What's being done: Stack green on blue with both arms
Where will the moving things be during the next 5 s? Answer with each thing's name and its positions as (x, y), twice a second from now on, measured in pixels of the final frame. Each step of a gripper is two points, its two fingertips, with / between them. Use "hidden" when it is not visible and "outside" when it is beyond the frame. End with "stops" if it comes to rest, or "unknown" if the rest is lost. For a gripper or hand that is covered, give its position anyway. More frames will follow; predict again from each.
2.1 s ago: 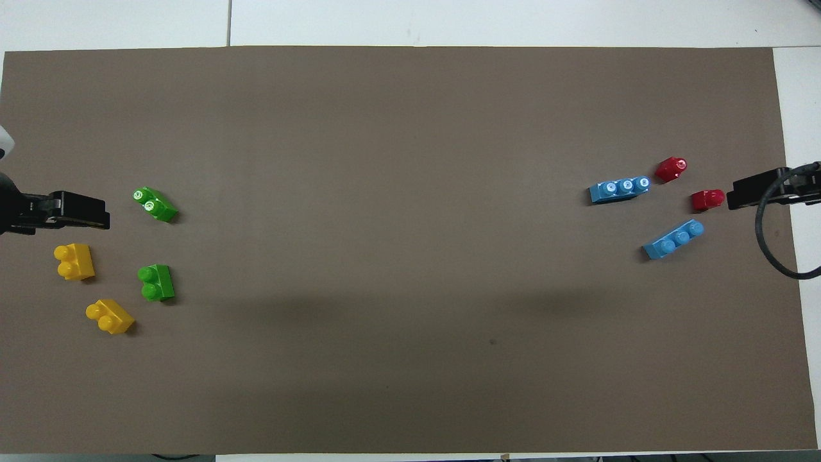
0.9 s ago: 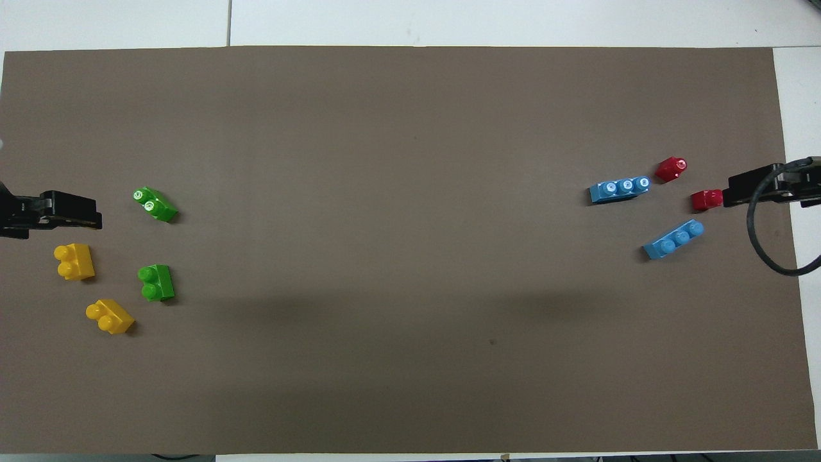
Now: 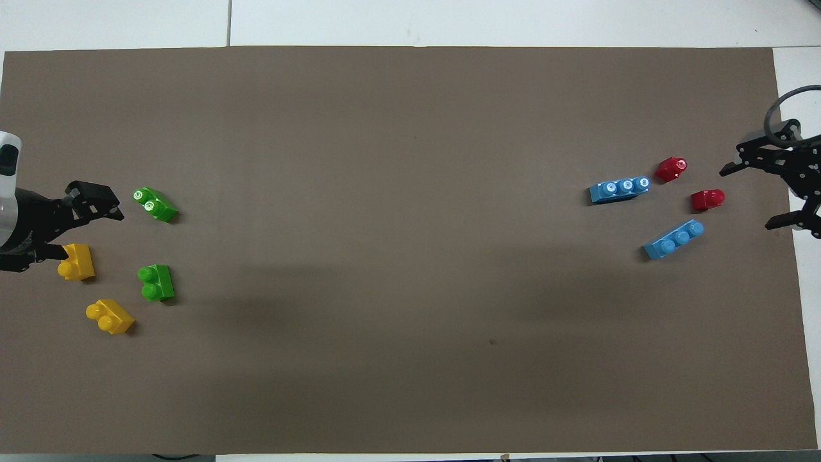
robot's left gripper: (114, 214)/(62, 250) (119, 202)/(76, 242) (130, 190)/(96, 230) (138, 188)/(108, 227) (148, 183)/(123, 221) (157, 186)/(133, 223) (158, 184)/(134, 221) (158, 180)/(134, 217) (157, 183)/(137, 213) (154, 192)/(145, 206) (154, 189)/(145, 203)
robot's right gripper: (769, 221)/(726, 172) (708, 198)/(685, 149) (683, 182)/(669, 135) (671, 195)/(656, 147) (658, 198)/(643, 152) (650, 205)/(637, 161) (653, 213)/(640, 170) (646, 208)/(635, 165) (641, 206)/(631, 166) (629, 191)/(624, 170) (630, 188)/(626, 172)

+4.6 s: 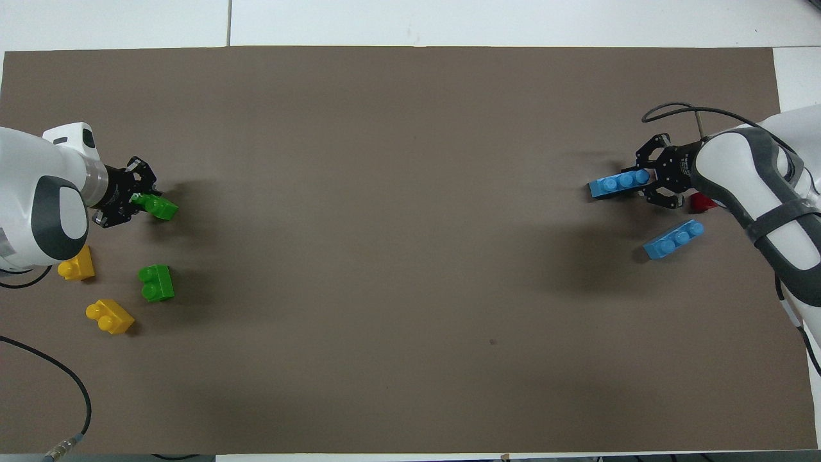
green two-stud brick: (155, 205) (157, 199) (161, 194) (187, 195) (231, 198) (292, 208) (337, 214) (372, 216) (394, 215) (406, 211) (412, 209)
long blue brick: (618, 184) (608, 175) (589, 166) (521, 155) (464, 164) (438, 189) (423, 209) stops
robot's left gripper: (154, 192)/(145, 206) (154, 188)/(145, 201) (163, 179)/(154, 194) (182, 183)/(174, 200) (226, 187)/(222, 206) (283, 200)/(282, 220) (325, 205)/(326, 224) (362, 208)/(363, 226) (386, 205)/(387, 222) (397, 203)/(398, 221) (405, 204)/(407, 221)
robot's right gripper: (629, 189)/(624, 171) (629, 187)/(626, 172) (599, 168)/(595, 152) (529, 160)/(526, 143) (476, 173)/(476, 156) (454, 198)/(454, 181) (433, 220)/(432, 204) (435, 221)/(435, 205) stops

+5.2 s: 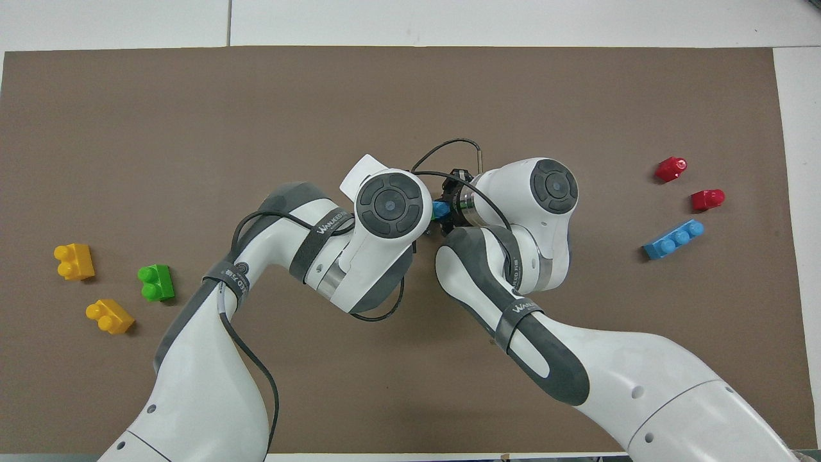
robot's left gripper: (406, 203)/(407, 220) (405, 198)/(407, 215) (407, 197)/(408, 214) (400, 182)/(401, 223) (383, 164)/(386, 212) (342, 155)/(342, 206) (308, 152)/(300, 203) (252, 144)/(235, 195) (170, 152)/(137, 200) (82, 190)/(25, 221) (68, 220)/(3, 225)
robot's right gripper: (439, 218)/(439, 202) (439, 217)/(439, 201) (439, 217)/(439, 201) (440, 215)/(441, 199) (447, 220)/(448, 190) (460, 217)/(464, 173) (530, 197)/(526, 149) (632, 193)/(596, 157) (710, 184)/(652, 169) (767, 207)/(698, 197) (784, 206)/(713, 208)

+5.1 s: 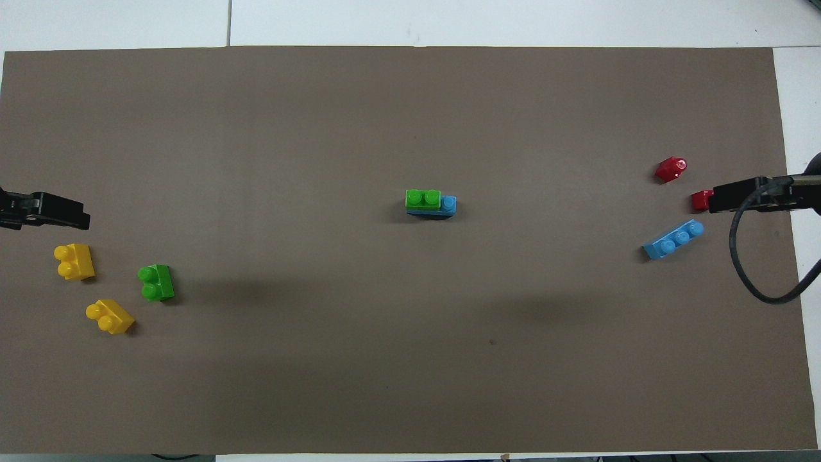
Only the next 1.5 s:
robot's left gripper: (81, 221)/(17, 222) (91, 201)/(25, 200) (90, 198)/(23, 198) (90, 209)/(23, 209)

